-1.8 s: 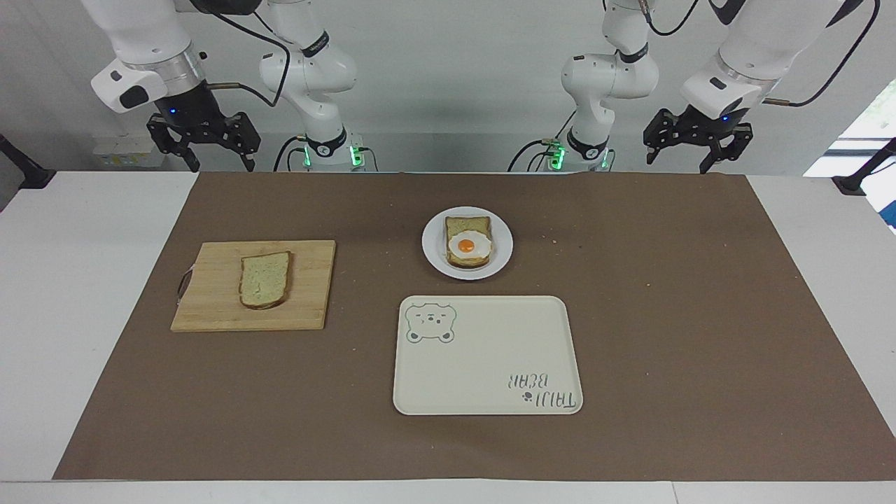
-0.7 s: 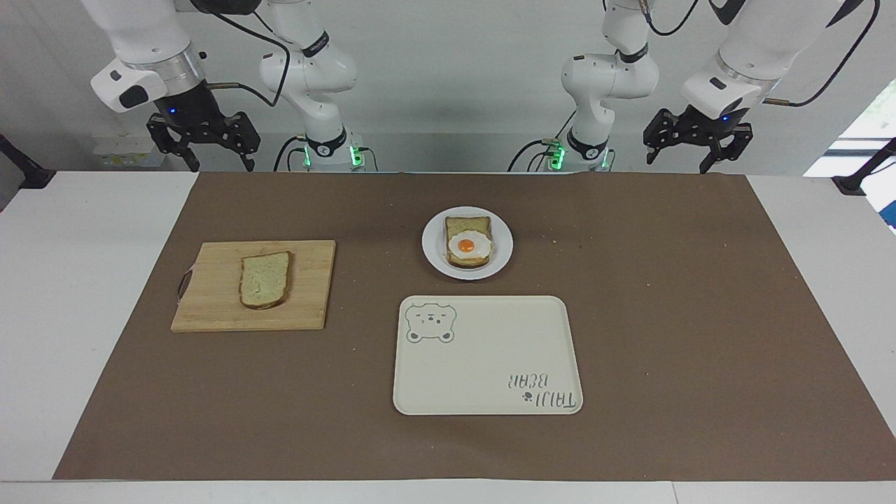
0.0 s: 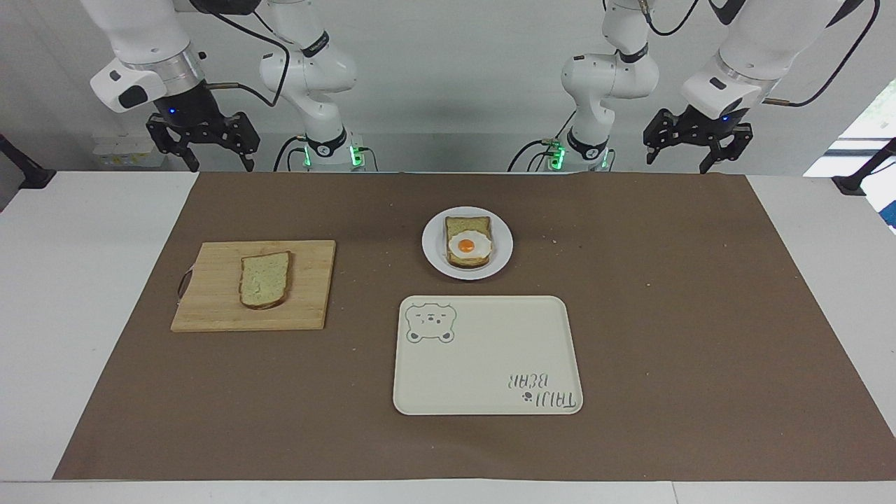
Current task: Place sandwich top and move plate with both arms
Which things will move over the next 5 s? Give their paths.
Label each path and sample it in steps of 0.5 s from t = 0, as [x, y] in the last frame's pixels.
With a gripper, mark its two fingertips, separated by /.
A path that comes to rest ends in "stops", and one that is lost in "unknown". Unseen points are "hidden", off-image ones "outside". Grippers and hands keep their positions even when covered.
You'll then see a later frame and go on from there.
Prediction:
robot's left gripper: [652, 160]/[701, 169] [652, 160]/[701, 169] [652, 160]/[701, 169] [652, 160]/[701, 169] [652, 160]/[701, 169] [652, 160]/[701, 169] [652, 160]/[701, 169] [650, 160]/[699, 169] [615, 152]/[662, 165] stops
robot's right gripper: [197, 168]/[248, 168] [196, 168]/[247, 168] [195, 167]/[246, 168] [187, 166]/[237, 167] [176, 173]/[227, 172] [191, 226]/[237, 224] [203, 282]/[246, 278] [218, 292]/[256, 286] [233, 292]/[259, 288] [243, 291]/[255, 289] [242, 290]/[248, 289]

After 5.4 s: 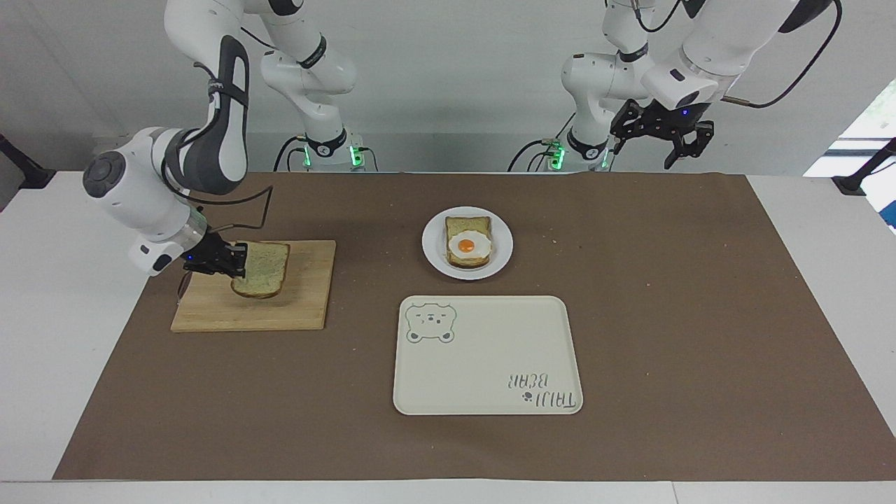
plain bread slice: [260, 269] [320, 259] [394, 246] [445, 242] [462, 245] [472, 248] [462, 253] stops
robot's left gripper: [619, 151]/[666, 164] [619, 151]/[666, 164] [619, 151]/[666, 164] [619, 151]/[666, 164] [619, 151]/[666, 164] [619, 151]/[666, 164] [619, 151]/[666, 164] [624, 152]/[671, 164] [618, 152]/[664, 165] [591, 190]/[629, 204] [566, 218]/[598, 230]
robot's right gripper: [236, 275]/[242, 274] [296, 264]/[301, 263] [374, 252]/[379, 251] [424, 248]/[430, 247] [442, 244]/[447, 243] [451, 255]/[456, 254] [418, 272]/[444, 265] [358, 285]/[398, 277] [287, 273]/[330, 271] [235, 214]/[282, 215] [205, 169]/[254, 172]

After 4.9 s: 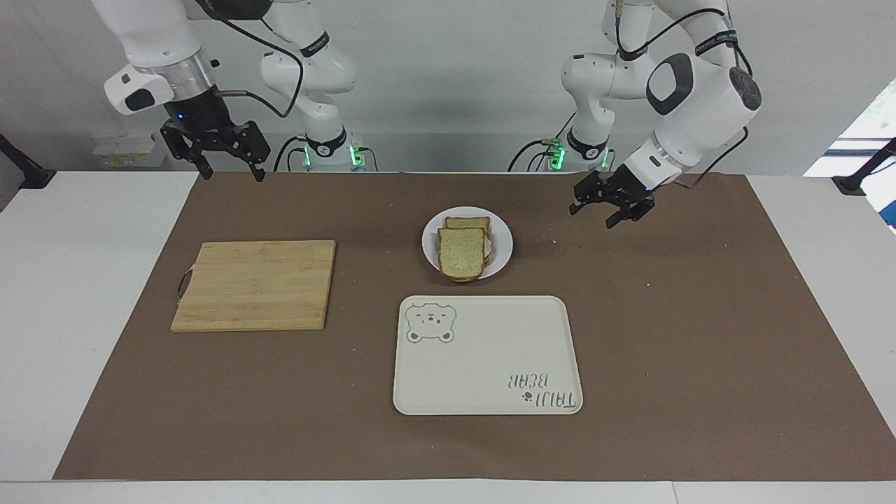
plain bread slice: [461, 253] [461, 253] [461, 253] [461, 253] [461, 253] [457, 253] [455, 253] [472, 264] [497, 289] [508, 326] [501, 350]
white round plate: [468, 244] [468, 244] [468, 244] [468, 244] [468, 244] [464, 243] [462, 242] [480, 247] [504, 271] [514, 305] [506, 329]
bread slice with fried egg: [469, 242] [469, 242] [469, 242] [469, 242] [469, 242] [466, 241] [464, 241] [482, 245] [504, 269] [514, 304] [505, 328]
robot's left gripper: [574, 212]/[607, 225] [536, 230]/[566, 241] [505, 243]/[532, 253] [495, 244]/[518, 253] [490, 245]/[507, 250] [495, 246]/[499, 248] [494, 244]/[497, 245] [513, 246]/[515, 247] [541, 268]/[543, 269] [554, 302]/[556, 302] [541, 333]/[543, 334]

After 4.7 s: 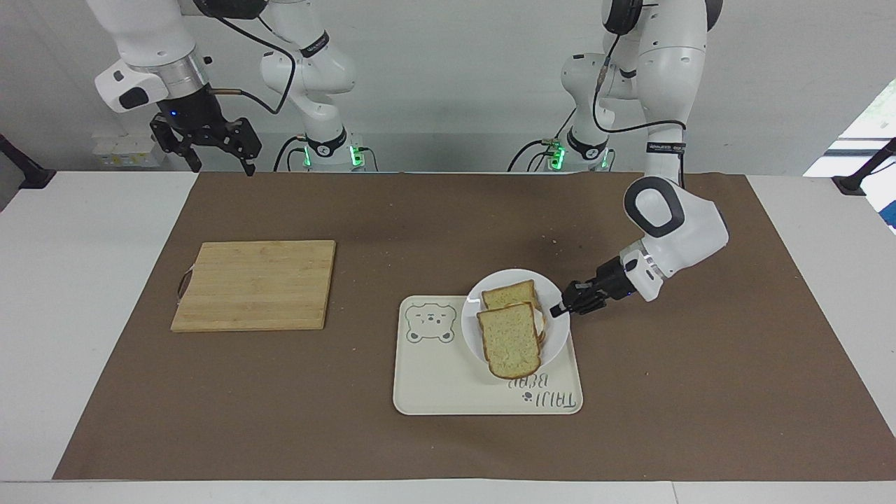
plain bread slice: [510, 340] [496, 357] stops
white round plate: [515, 319] [500, 336] [497, 336] stops
bread slice with fried egg: [515, 318] [498, 335] [496, 335] stops
robot's left gripper: [553, 320]/[555, 320] [537, 333]/[539, 334] [537, 328]/[554, 334] [576, 300]/[605, 312] [633, 255]/[675, 269] [691, 198]/[741, 210] [710, 151]/[765, 161] [721, 147]/[775, 155] [711, 144]/[764, 152] [712, 142]/[765, 150] [687, 139]/[740, 149]

